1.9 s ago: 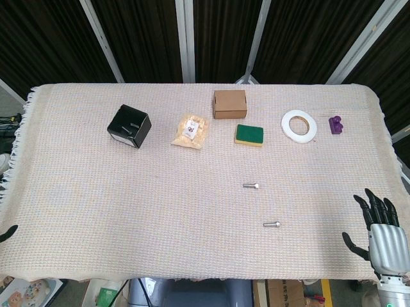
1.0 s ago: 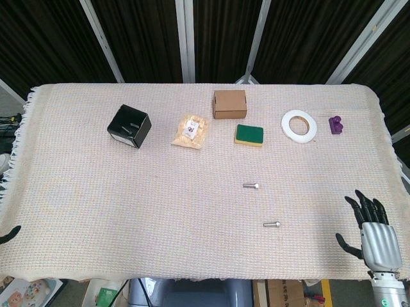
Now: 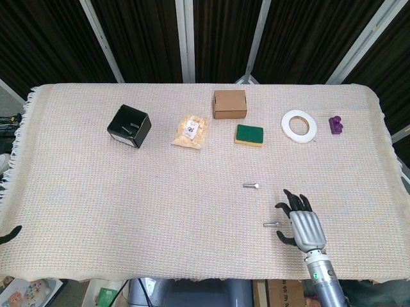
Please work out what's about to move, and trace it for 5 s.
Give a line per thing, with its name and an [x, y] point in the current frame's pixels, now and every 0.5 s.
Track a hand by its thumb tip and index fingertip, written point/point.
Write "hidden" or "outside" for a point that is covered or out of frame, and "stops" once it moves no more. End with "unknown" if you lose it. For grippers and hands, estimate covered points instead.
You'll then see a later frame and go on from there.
right robot hand: [277, 232]/[276, 207] [270, 230]/[269, 214] [270, 232]/[269, 219] [268, 231]/[268, 221] [266, 228]/[266, 223] [266, 228]/[267, 223] [267, 227]/[267, 224] [266, 226]/[267, 222] [268, 224]/[268, 219] stops

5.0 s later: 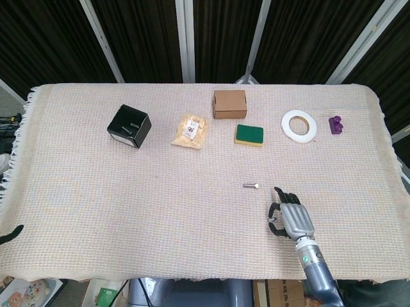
right robot hand: [270, 223]/[270, 217] [268, 222]/[266, 209] [257, 219]/[255, 195] [248, 214]/[246, 184] [242, 205]/[242, 178] [242, 200]/[243, 182] [242, 197]/[243, 181] [242, 192]/[243, 181] [243, 190]/[245, 182] [245, 189]/[247, 184] [246, 189]/[248, 184]

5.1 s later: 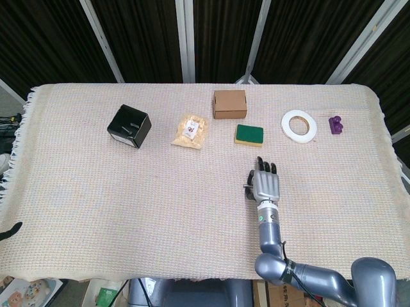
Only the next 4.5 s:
silver hex bolt: [251, 186] [250, 187] [249, 187] [247, 185] [246, 183] stops
right robot hand: [247, 189]/[249, 184] [247, 189]/[248, 185] [245, 189]/[246, 185] [243, 187]/[245, 183] [242, 184]/[243, 180] [242, 182]/[244, 178] [243, 183]/[245, 178] [245, 182]/[246, 174] [243, 186]/[243, 172] [242, 190]/[242, 169]

